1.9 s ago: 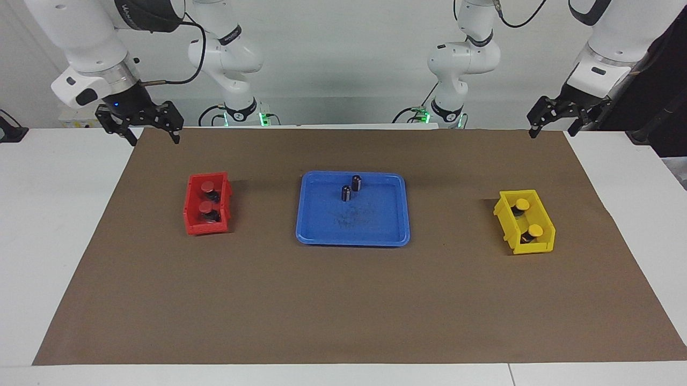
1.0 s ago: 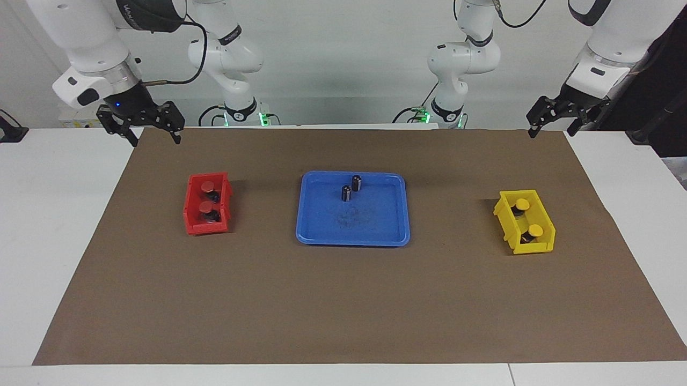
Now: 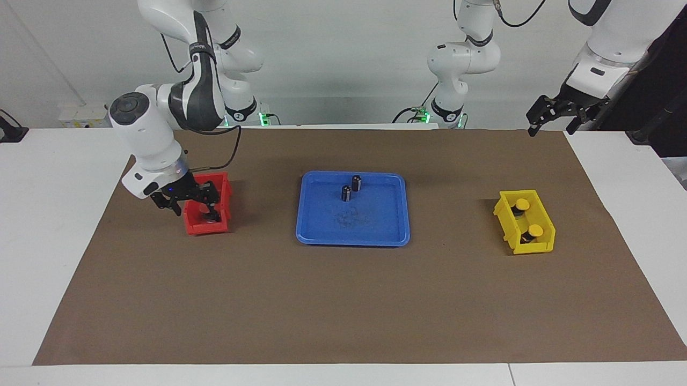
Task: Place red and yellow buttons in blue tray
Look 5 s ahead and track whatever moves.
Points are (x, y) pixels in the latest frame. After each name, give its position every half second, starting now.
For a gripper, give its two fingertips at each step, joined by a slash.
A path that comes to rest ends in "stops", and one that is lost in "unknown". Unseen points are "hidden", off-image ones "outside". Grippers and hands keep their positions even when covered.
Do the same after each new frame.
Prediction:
red button: (209, 211) (209, 211) (209, 211) (209, 211) (201, 201) (268, 205) (317, 210) (340, 215) stops
yellow button: (531, 234) (531, 234) (531, 234) (531, 234) (531, 234) (531, 234) (531, 234) (531, 234) (532, 233) (491, 218) (405, 209)
robot's left gripper: (534, 134)/(569, 131) (530, 132)/(565, 129) (530, 132)/(564, 130) (530, 132)/(565, 130) (539, 135)/(573, 131) (547, 199)/(574, 195) (531, 231)/(553, 227) (523, 231)/(543, 228) (530, 232)/(542, 230) (504, 213)/(518, 211) (389, 204)/(402, 203)
robot's right gripper: (180, 214)/(211, 211) (192, 217)/(216, 215) (194, 214)/(217, 212) (197, 212)/(217, 210) (194, 203)/(207, 201) (256, 202)/(270, 202) (328, 210)/(341, 210) (337, 215)/(349, 215) (327, 214)/(354, 214) (239, 185)/(275, 186) (185, 154)/(223, 154)

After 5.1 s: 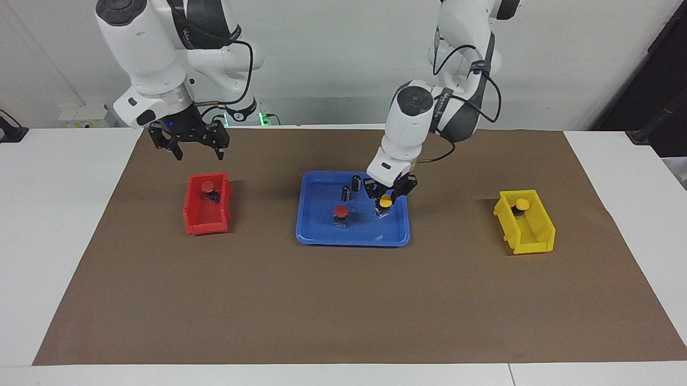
red button: (210, 192) (210, 192) (210, 192) (210, 192) (210, 192) (210, 192) (229, 192) (259, 191) (284, 195) (302, 207) (314, 214)
yellow button: (383, 207) (368, 211) stops
yellow button: (520, 207) (520, 207) (520, 207) (520, 207) (520, 207) (520, 207) (520, 207) (520, 208) (520, 206) (517, 203) (478, 202)
robot's left gripper: (377, 205)/(390, 203) (362, 210)/(374, 209) (358, 214)/(379, 212) (401, 189)/(431, 184) (522, 190)/(552, 187) (524, 200)/(545, 199) (516, 206)/(535, 205) (517, 209)/(528, 208) (530, 204)/(543, 203) (543, 191)/(556, 190) (477, 201)/(490, 199)
robot's right gripper: (181, 158)/(219, 157) (175, 170)/(210, 169) (181, 185)/(212, 183) (192, 193)/(216, 190) (197, 192)/(217, 190) (200, 193)/(218, 190) (203, 190)/(215, 189) (222, 184)/(237, 183) (309, 199)/(323, 199) (303, 208)/(316, 208) (306, 214)/(319, 214)

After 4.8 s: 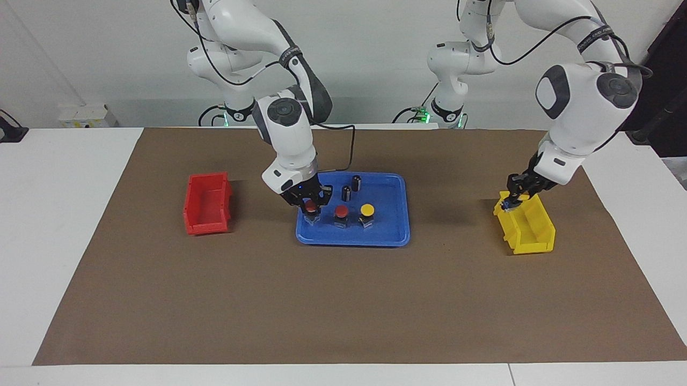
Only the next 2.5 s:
yellow button: (515, 200) (435, 204) (402, 211) (394, 212) stops
robot's left gripper: (512, 199)/(526, 197) (429, 204)/(441, 201) (395, 212)/(406, 209) (386, 213)/(402, 209) (424, 197)/(455, 191) (516, 167)/(550, 165)
robot's right gripper: (305, 212)/(318, 212) (309, 217)/(321, 217) (298, 214)/(325, 214) (220, 185)/(253, 191) (143, 157)/(180, 159) (126, 150)/(164, 150)

